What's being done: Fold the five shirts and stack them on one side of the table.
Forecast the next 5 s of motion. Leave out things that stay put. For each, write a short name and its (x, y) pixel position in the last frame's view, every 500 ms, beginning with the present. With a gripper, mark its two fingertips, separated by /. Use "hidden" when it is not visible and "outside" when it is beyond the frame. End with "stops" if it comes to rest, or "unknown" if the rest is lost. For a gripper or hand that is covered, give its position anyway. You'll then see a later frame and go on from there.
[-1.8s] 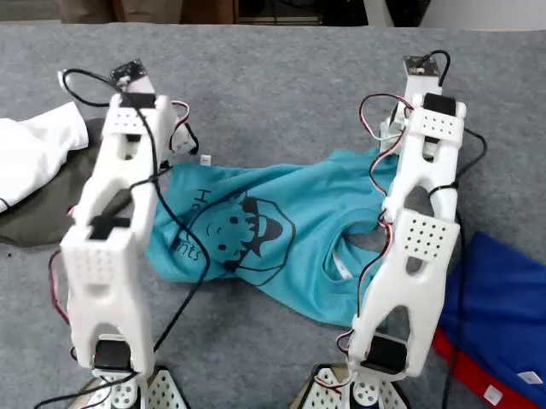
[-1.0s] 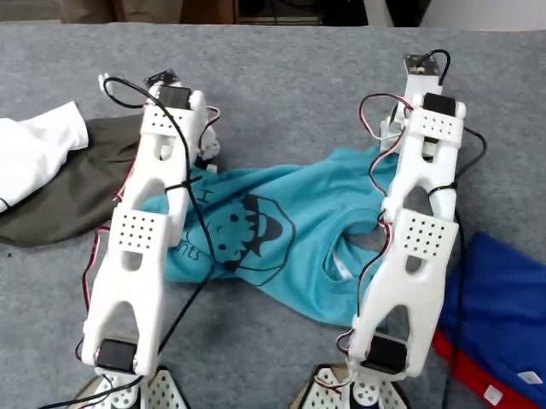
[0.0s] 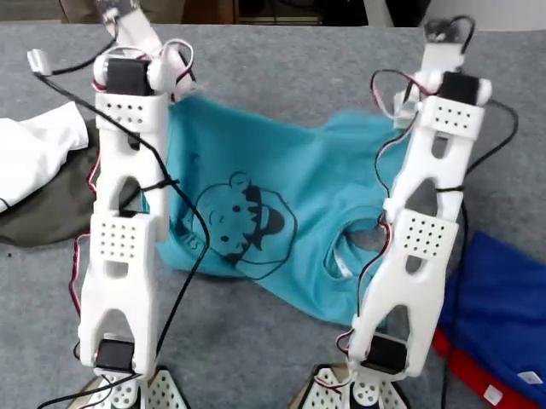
teal printed T-shirt: (288, 209) (311, 162) (334, 187) (337, 194) (354, 196) (342, 221) (291, 203) (278, 176) (273, 189) (273, 206) (272, 215)
left gripper: (181, 103)/(174, 105) (160, 80)/(151, 84) (90, 124)/(78, 130) (45, 158)/(28, 163) (42, 192)/(25, 199) (60, 186)/(44, 193) (98, 139)/(86, 142) (101, 85)/(90, 88) (115, 104)/(106, 105) (130, 130)/(122, 131) (135, 136)/(127, 137)
right gripper: (415, 124)/(422, 126) (463, 51)/(473, 53) (502, 97)/(521, 99) outside (536, 74)/(544, 76) (515, 73)/(524, 72) (416, 21)/(430, 16) (391, 10)/(402, 6) (381, 47)/(392, 44) (381, 97)/(391, 93) (385, 134)/(394, 130)

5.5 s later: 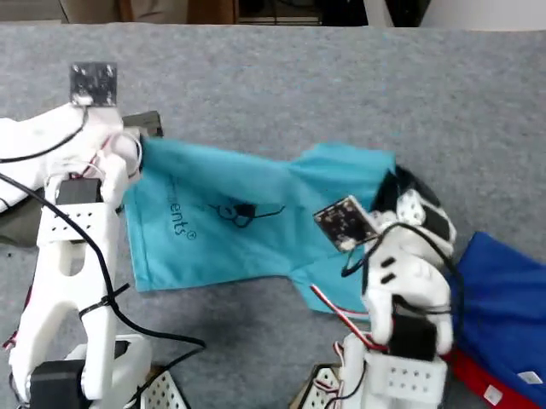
teal printed T-shirt: (271, 223) (273, 222) (274, 222) (276, 225) (278, 230) (279, 235) stops
left gripper: (140, 142)/(132, 143) (144, 150)/(137, 151) (148, 159)/(141, 159) (152, 189)/(145, 190) (155, 226)/(148, 226) (159, 262)/(152, 262) (150, 252)/(134, 250) (150, 237)/(127, 235) (167, 233)/(145, 232) (165, 242)/(144, 240) (165, 242)/(144, 240)
right gripper: (389, 171)/(398, 166) (389, 157)/(398, 153) (388, 143)/(398, 139) (391, 174)/(400, 170) (395, 217)/(404, 211) (398, 259)/(408, 253) (397, 270)/(411, 255) (385, 267)/(404, 244) (362, 251)/(381, 228) (351, 273)/(367, 253) (346, 270)/(362, 250)

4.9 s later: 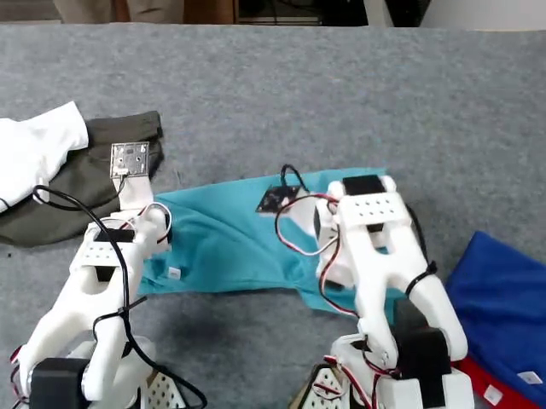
left gripper: (165, 242)/(144, 240) (165, 242)/(144, 240) (165, 242)/(144, 240) (165, 242)/(144, 240) (165, 242)/(144, 240) (165, 242)/(144, 240) (164, 240)/(142, 239) (160, 235)/(138, 234) (169, 217)/(149, 218) (151, 208)/(134, 210) (150, 212)/(133, 213)
right gripper: (350, 278)/(366, 258) (329, 237)/(346, 219) (328, 256)/(344, 239) (338, 277)/(353, 260) (348, 296)/(363, 276) (356, 286)/(367, 266) (358, 279)/(370, 261) (375, 247)/(389, 229) (372, 205)/(386, 189) (382, 171)/(396, 157) (388, 160)/(404, 147)

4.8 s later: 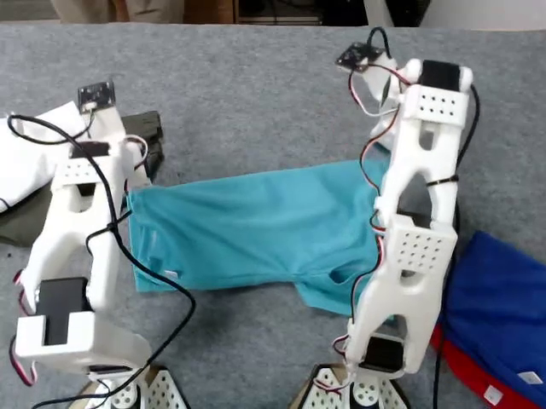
left gripper: (145, 194)/(129, 197) (156, 238)/(138, 238) (161, 269)/(144, 268) (131, 273)/(115, 273) (159, 273)/(142, 271) (163, 278)/(146, 276) (153, 263)/(136, 262) (155, 244)/(139, 243) (158, 222)/(142, 222) (151, 194)/(135, 196) (149, 186)/(133, 190)
right gripper: (388, 148)/(404, 135) (389, 179)/(404, 165) (371, 188)/(386, 175) (369, 184)/(384, 171) stops

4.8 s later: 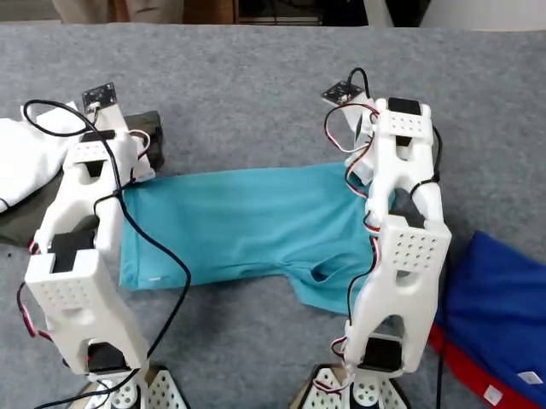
right gripper: (369, 184)/(384, 171) (374, 176)/(389, 162) (379, 168)/(395, 153) (360, 231)/(377, 215) (330, 253)/(344, 236) (337, 260)/(351, 244) (354, 267)/(368, 251) (376, 252)/(391, 237) (398, 231)/(415, 217) (379, 185)/(394, 170) (383, 166)/(397, 153)

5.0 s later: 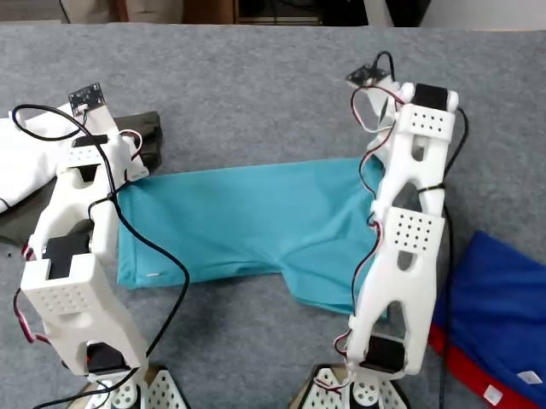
teal printed T-shirt: (266, 228) (266, 228) (266, 228) (266, 228) (266, 228) (266, 228) (266, 228) (260, 221) (253, 215) (249, 212) (250, 213)
right gripper: (383, 166)/(397, 153) (401, 140)/(416, 126) (404, 207)/(420, 192) (367, 291)/(374, 267) (357, 311)/(359, 288) (348, 308)/(351, 286) (344, 296)/(346, 289) (358, 259)/(360, 251) (352, 225)/(354, 218) (345, 212)/(346, 202) (353, 224)/(354, 208)

